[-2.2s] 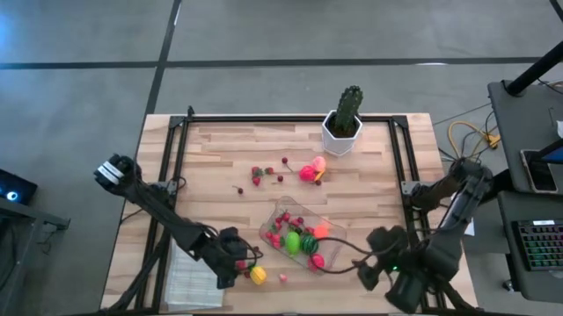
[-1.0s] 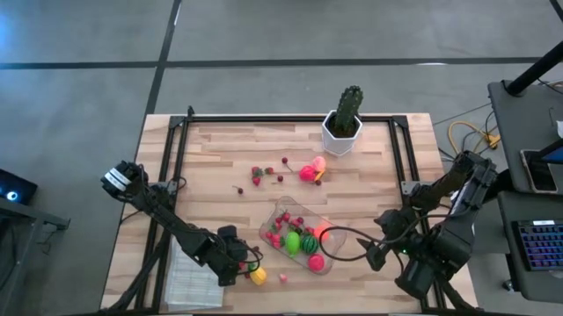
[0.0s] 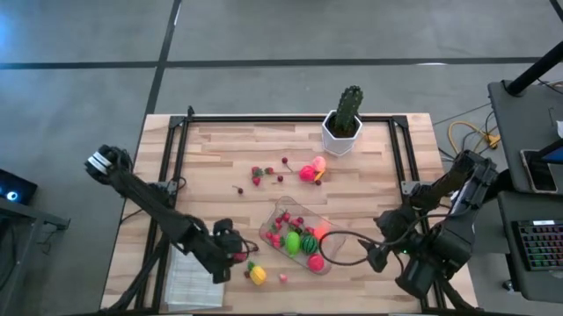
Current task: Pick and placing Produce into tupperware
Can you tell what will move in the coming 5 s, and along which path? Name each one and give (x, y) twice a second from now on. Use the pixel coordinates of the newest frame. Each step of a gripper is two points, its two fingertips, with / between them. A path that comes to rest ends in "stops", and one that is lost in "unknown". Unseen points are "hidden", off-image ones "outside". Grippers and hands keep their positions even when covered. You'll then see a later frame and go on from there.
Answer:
red strawberry: (239, 256) (255, 244) (271, 232) (284, 223) stops
robot's left gripper: (242, 253)/(242, 260) (273, 232)/(272, 240) (290, 228)/(290, 236) (292, 217)/(295, 232) (288, 216)/(289, 232) (268, 175)/(275, 188) (257, 153)/(264, 166) (253, 142)/(261, 155) (253, 141)/(262, 153) (252, 141)/(261, 153) (249, 146)/(257, 158)
robot's right gripper: (359, 240)/(374, 220) (361, 237)/(376, 217) (362, 236)/(376, 217) (363, 238)/(377, 217) (363, 224)/(372, 208) (334, 181)/(348, 172) (323, 156)/(338, 154) (322, 163)/(339, 167) (317, 162)/(334, 168) (311, 155)/(328, 162) (309, 161)/(327, 165)

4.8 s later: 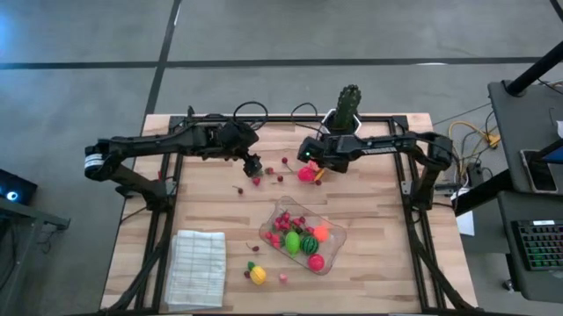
pale pink peach: (315, 164) (315, 164) (315, 164) (315, 164) (314, 167) (314, 171) (318, 191) (319, 226) (315, 225) (312, 225) (310, 225)
robot's left gripper: (251, 144)/(259, 156) (249, 145)/(258, 158) (250, 146)/(257, 158) (250, 146)/(257, 158) (250, 146)/(257, 158) (250, 145)/(257, 158) (254, 162)/(262, 174) (255, 188)/(263, 200) (253, 208)/(258, 221) (244, 248)/(238, 266) (255, 263)/(249, 281)
robot's right gripper: (307, 158)/(325, 163) (312, 160)/(330, 166) (314, 159)/(329, 165) (316, 160)/(327, 164) (314, 164)/(325, 169) (313, 161)/(324, 163) (315, 200)/(325, 194) (316, 229)/(327, 223) (307, 221)/(323, 210) (305, 226)/(320, 211) (305, 235)/(319, 219)

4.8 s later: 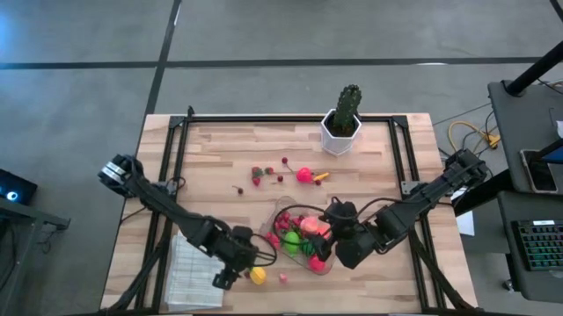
yellow toy pineapple: (257, 274) (257, 274) (257, 274) (257, 274) hidden hidden hidden hidden (259, 253) (275, 229) (285, 215)
robot's left gripper: (248, 260)/(241, 276) (259, 269)/(252, 286) (264, 269)/(256, 286) (264, 269)/(256, 285) (262, 272)/(254, 288) (260, 267)/(253, 283) (257, 264)/(250, 280) (256, 265)/(250, 278) (259, 260)/(254, 273) (282, 218)/(282, 232) (287, 206)/(291, 220)
robot's right gripper: (305, 234)/(319, 218) (305, 235)/(318, 218) (310, 229)/(323, 212) (312, 229)/(325, 212) (312, 229)/(325, 212) (312, 229)/(325, 212) (313, 228)/(326, 211) (313, 228)/(326, 211) (313, 228)/(326, 211) (313, 217)/(327, 200) (320, 212)/(334, 194)

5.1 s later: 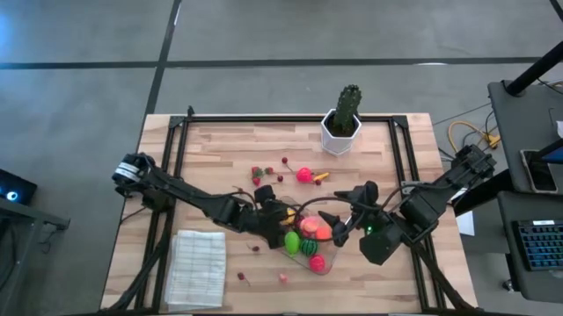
robot's left gripper: (287, 206)/(291, 221) (271, 225)/(271, 246) (247, 258)/(239, 280) (238, 258)/(238, 280) (227, 229)/(227, 252) (224, 233)/(223, 255) (230, 217)/(238, 236) (239, 199)/(250, 215) (253, 165)/(262, 182) (250, 144)/(259, 161) (249, 143)/(259, 159)
robot's right gripper: (320, 211)/(334, 194) (320, 211)/(335, 194) (328, 229)/(342, 212) (323, 263)/(333, 248) (306, 296)/(320, 286) (340, 226)/(362, 227) (332, 197)/(348, 197) (351, 171)/(367, 177) (354, 157)/(370, 166) (338, 159)/(353, 169) (341, 160)/(357, 169)

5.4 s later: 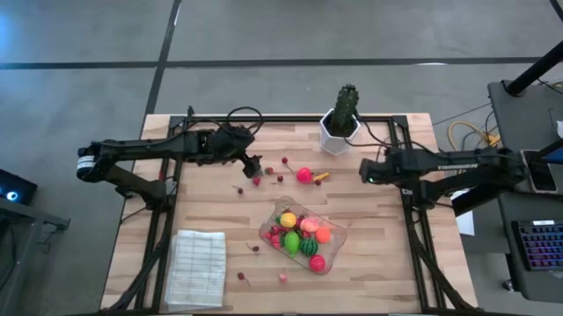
robot's left gripper: (249, 140)/(261, 155) (248, 142)/(258, 158) (240, 149)/(248, 166) stops
robot's right gripper: (369, 171)/(389, 177) (350, 188)/(365, 198) (326, 185)/(341, 197) (313, 170)/(330, 179) (312, 175)/(325, 182) (318, 175)/(327, 180) (321, 177)/(328, 180) (317, 175)/(324, 179) stops

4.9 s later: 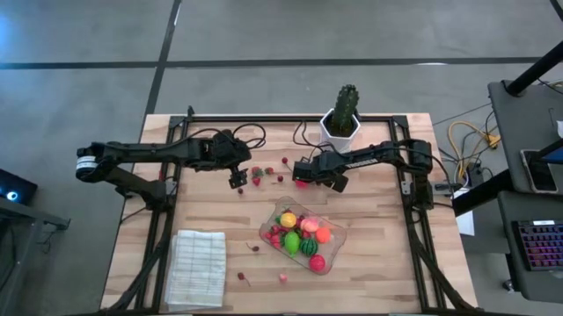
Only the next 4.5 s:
robot's left gripper: (241, 149)/(247, 167) (241, 149)/(247, 167) (241, 149)/(247, 167) (241, 149)/(247, 167) (241, 149)/(247, 167) (241, 149)/(247, 167) (241, 149)/(247, 167) (241, 149)/(247, 167) (241, 149)/(247, 167) (249, 167)/(252, 184)
robot's right gripper: (316, 173)/(323, 176) (317, 174)/(322, 176) (315, 173)/(318, 174) (317, 174)/(320, 175) (317, 174)/(319, 174) (311, 172)/(313, 173) (297, 192)/(299, 191) (308, 228)/(309, 226) (308, 226)/(317, 221) (310, 194)/(323, 190)

